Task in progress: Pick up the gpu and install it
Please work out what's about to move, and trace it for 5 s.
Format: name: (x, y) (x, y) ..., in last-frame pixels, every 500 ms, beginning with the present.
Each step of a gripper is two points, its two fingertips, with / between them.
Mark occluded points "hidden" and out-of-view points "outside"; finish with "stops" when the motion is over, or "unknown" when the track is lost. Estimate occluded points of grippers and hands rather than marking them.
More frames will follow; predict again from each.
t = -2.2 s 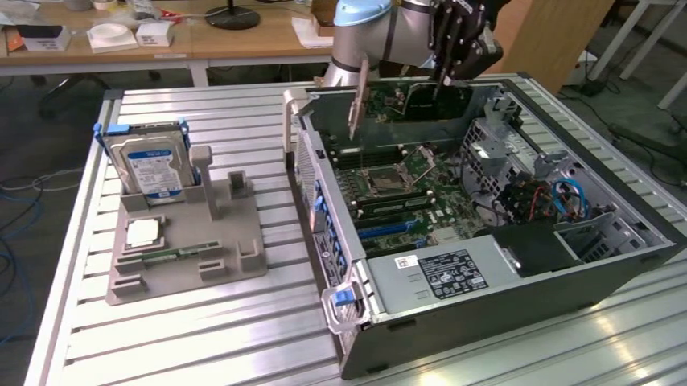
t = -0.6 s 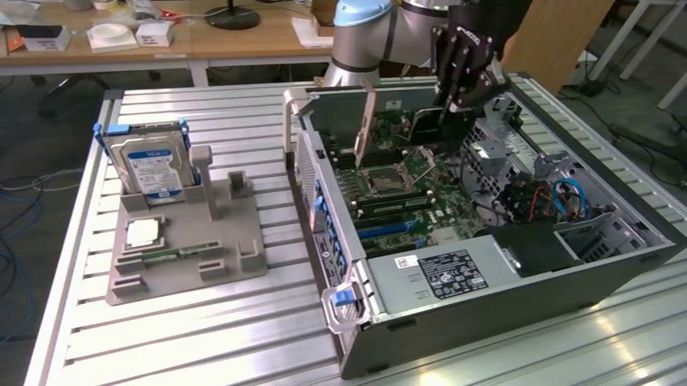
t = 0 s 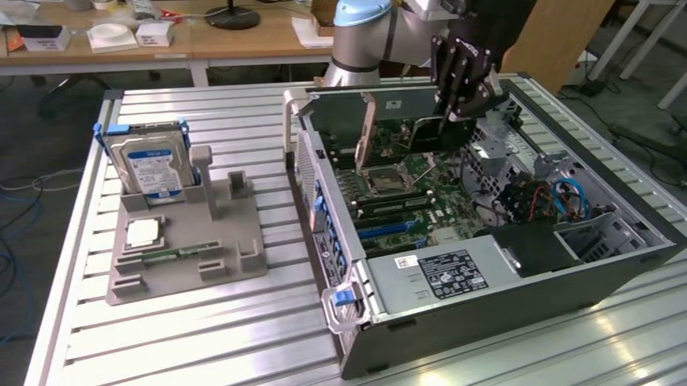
graphics card with black heatsink: (414, 137) (413, 144) (412, 152) (411, 158) (409, 163) (407, 168) (406, 174) (405, 179) (404, 184) (403, 189) (402, 193)
gripper: (438, 124)/(443, 132) (437, 132)/(443, 140) (436, 139)/(441, 147) (436, 144)/(441, 152) (434, 149)/(438, 157) (432, 155)/(437, 164) (432, 163)/(436, 171) (429, 168)/(434, 176) (427, 172)/(432, 181) (427, 174)/(432, 182) (425, 179)/(430, 187)

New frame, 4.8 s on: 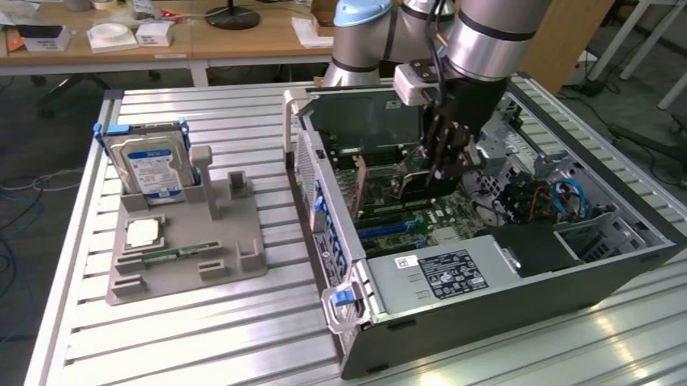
graphics card with black heatsink: (403, 191) (401, 195) (398, 200) (394, 204) (392, 207) stops
gripper: (426, 177)/(431, 185) (424, 181)/(429, 189) (418, 186)/(423, 194) (413, 190)/(417, 198) (411, 194)/(415, 202) (409, 198)/(414, 206) stops

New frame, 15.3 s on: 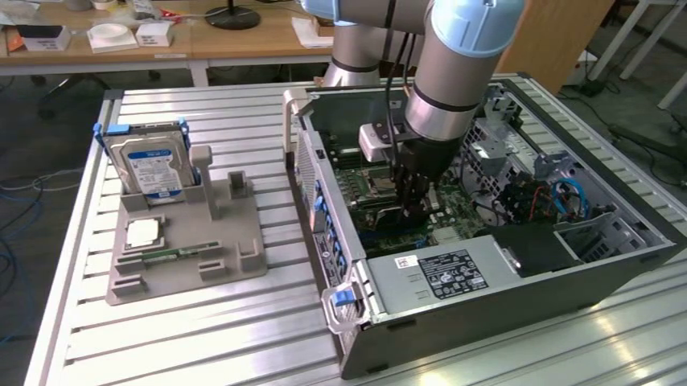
gripper: (397, 212)/(401, 220) (397, 212)/(401, 220) (397, 212)/(401, 220) (397, 212)/(401, 220) (397, 212)/(401, 221) (396, 209)/(402, 221) (397, 207)/(403, 219) (399, 203)/(405, 215) (401, 199)/(407, 211) (402, 202)/(405, 208) (403, 205)/(404, 205)

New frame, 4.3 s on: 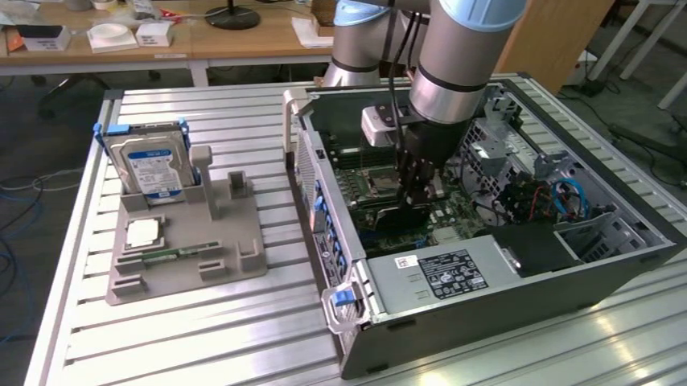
gripper: (401, 201)/(406, 209) (403, 205)/(404, 205) (403, 205)/(404, 205) (404, 205)/(404, 205) (403, 205)/(403, 205) (397, 206)/(397, 206) (387, 207)/(387, 207) (377, 209)/(377, 209) (368, 210)/(368, 211) (362, 212)/(362, 212) (360, 212)/(360, 212)

